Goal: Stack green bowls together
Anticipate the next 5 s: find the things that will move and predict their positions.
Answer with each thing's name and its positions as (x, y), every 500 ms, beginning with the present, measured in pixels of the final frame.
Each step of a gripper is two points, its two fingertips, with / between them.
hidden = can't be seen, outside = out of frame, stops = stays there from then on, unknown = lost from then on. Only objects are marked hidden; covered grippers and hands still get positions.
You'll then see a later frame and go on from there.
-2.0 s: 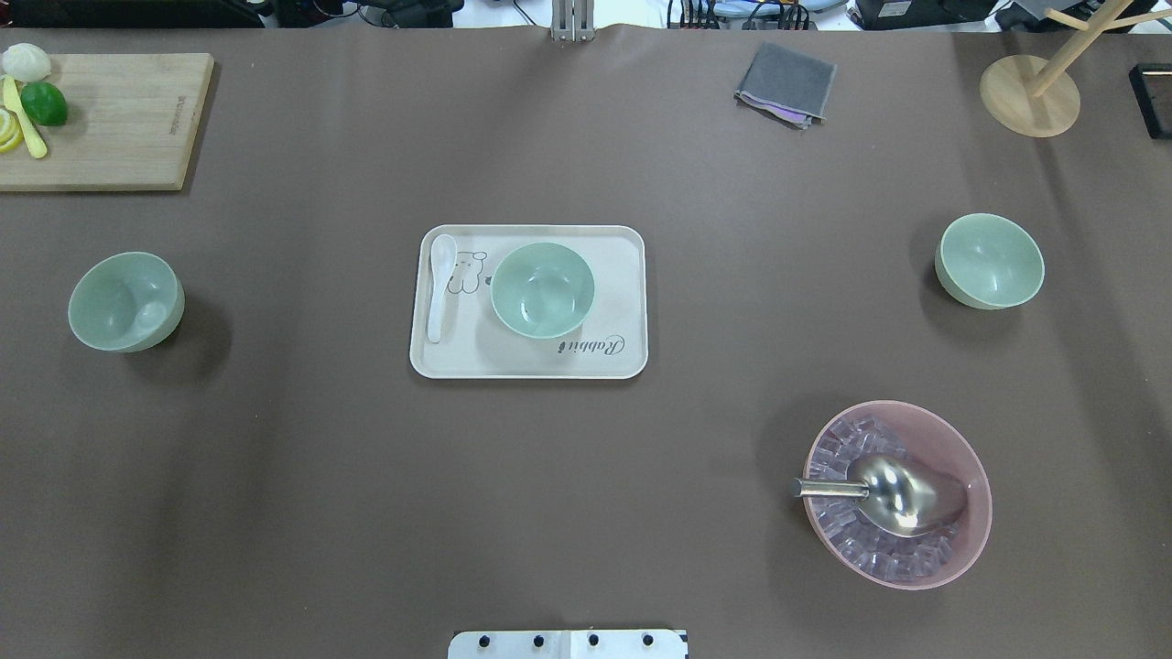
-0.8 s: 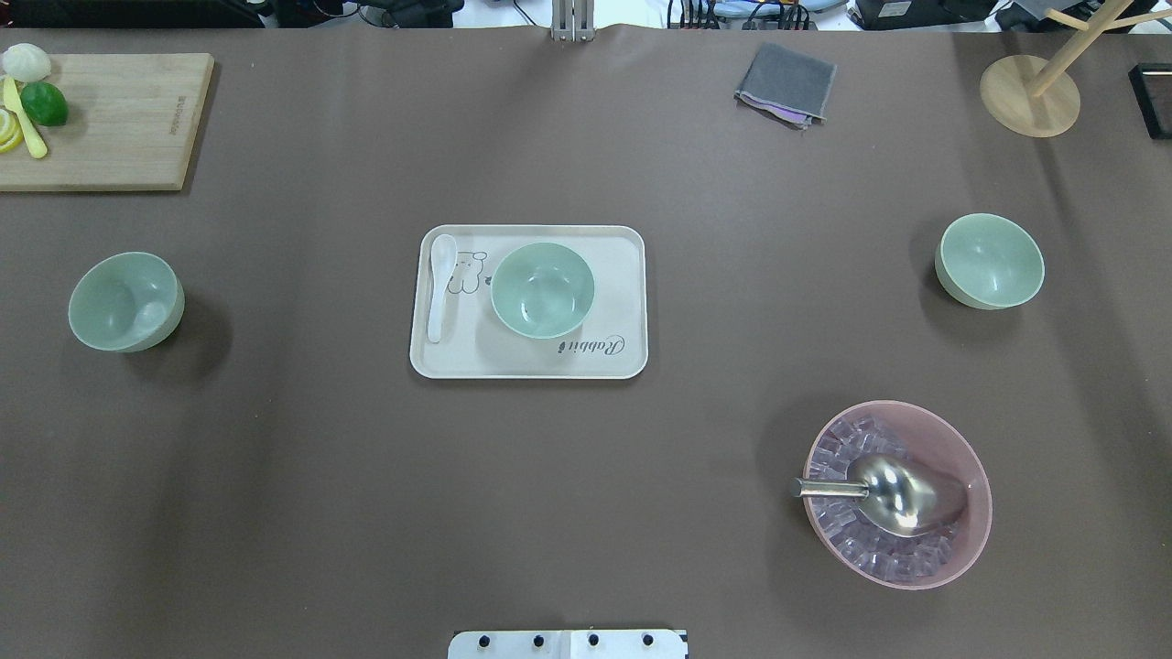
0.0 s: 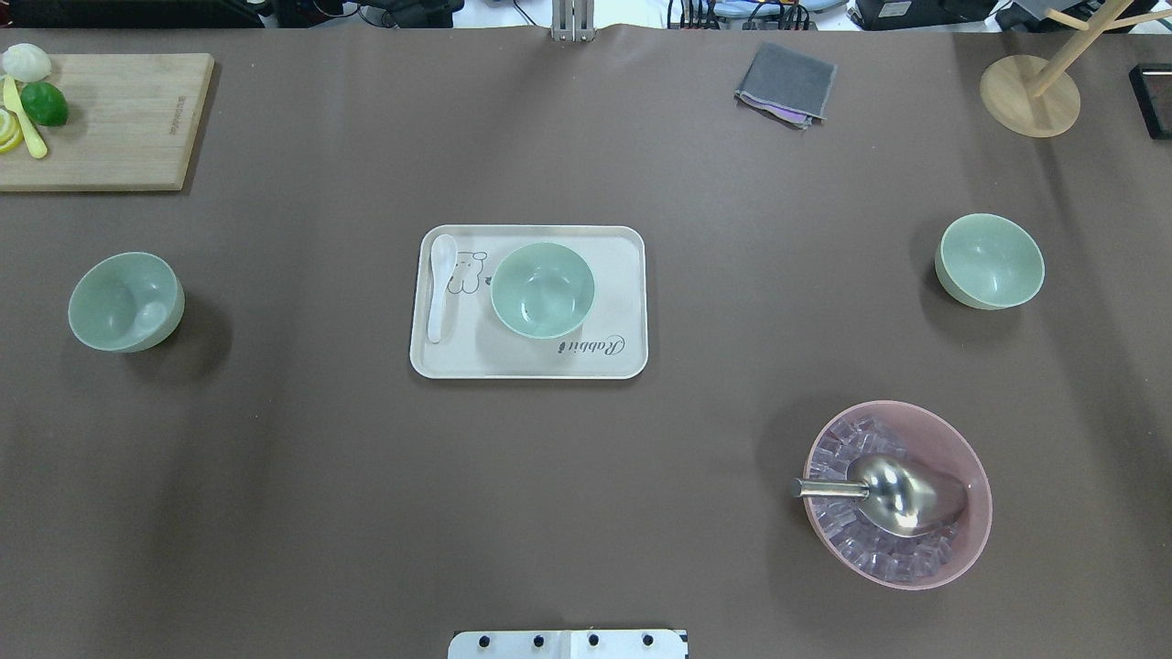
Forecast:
light green bowl: (989, 262) (989, 262) (989, 262) (989, 262) (989, 262) (983, 257) (952, 234) (842, 190) (728, 196) (664, 208) (628, 207)
robot's left gripper: outside outside outside outside/(12, 209) outside/(12, 211) outside/(13, 211) outside/(8, 215) outside/(60, 255) (50, 277)/(99, 282) (68, 287)/(94, 290) (84, 290)/(84, 290)
robot's right gripper: outside outside (1104, 250)/(1170, 250) (1024, 239)/(1086, 238) (1005, 246)/(1061, 247) (1021, 256)/(1031, 256) (998, 244)/(1001, 244) (882, 200)/(885, 201) (775, 213)/(778, 214) (707, 224)/(711, 225) (678, 222)/(681, 223)

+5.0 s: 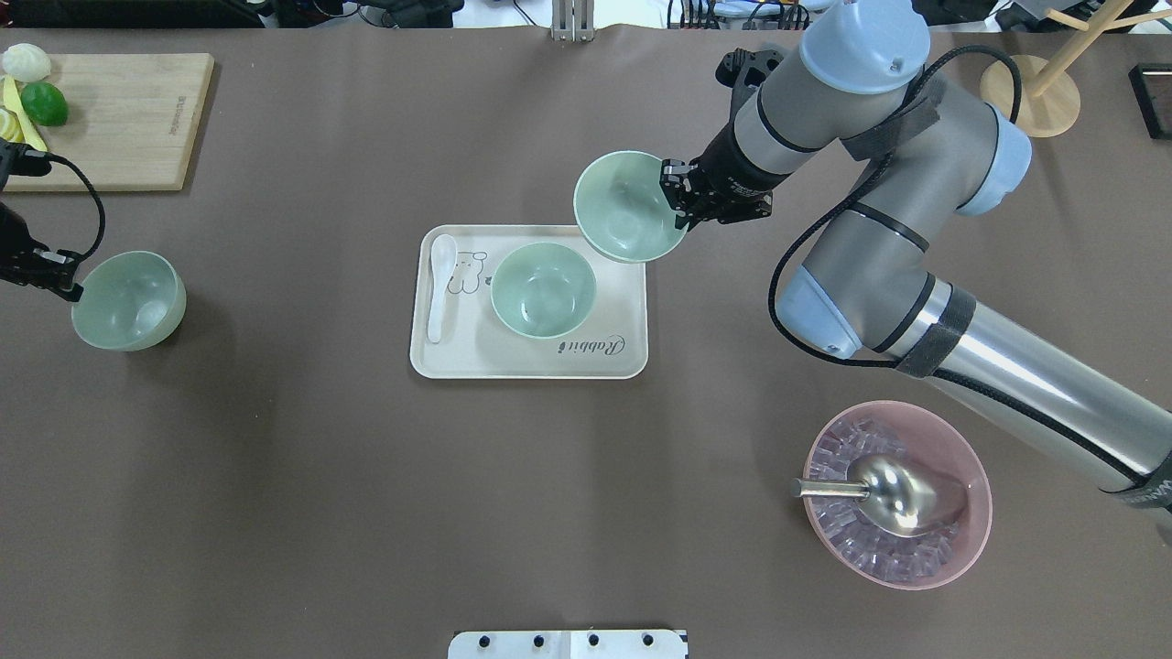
light green bowl: (630, 207) (611, 207) (596, 220) (561, 255) (544, 261) (544, 284) stops
light green bowl: (128, 300) (130, 302) (130, 302) (130, 302) (130, 302) (130, 302) (135, 300) (231, 261) (330, 226) (463, 246) (516, 256)
robot's left gripper: (82, 290)/(83, 290) (105, 293)/(105, 293) (74, 282)/(112, 286) (48, 282)/(103, 286) (48, 283)/(103, 287) (53, 288)/(104, 291) (81, 294)/(97, 295) (147, 266)/(149, 266) (279, 233)/(282, 233) (417, 257)/(420, 257) (465, 265)/(468, 264)
robot's right gripper: (680, 222)/(683, 223) (663, 221)/(667, 222) (648, 237)/(651, 238) (611, 274)/(615, 275) (595, 274)/(599, 275) (571, 265)/(605, 275) (582, 205)/(650, 232) (690, 165)/(756, 195) (882, 160)/(948, 179) (1022, 212)/(1089, 216) (1092, 240)/(1159, 239)

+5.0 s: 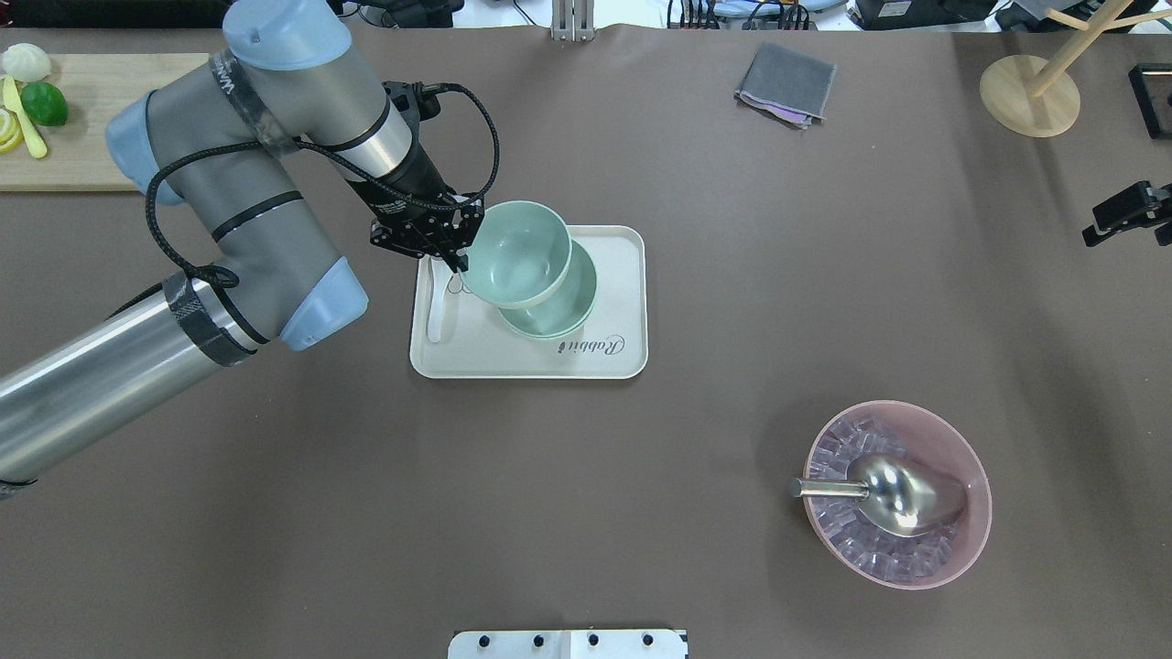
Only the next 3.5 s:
light green bowl: (515, 254) (530, 271) (540, 282) stops
robot's left gripper: (462, 263)/(464, 263) (490, 272)/(492, 271) (476, 261)/(514, 254) (370, 233)/(438, 218) (77, 197)/(145, 209) outside outside outside
robot's right gripper: (1089, 239)/(1156, 238) (1101, 242)/(1168, 240) (1106, 235)/outside (1124, 229)/outside (1150, 215)/outside (1159, 200)/outside stops

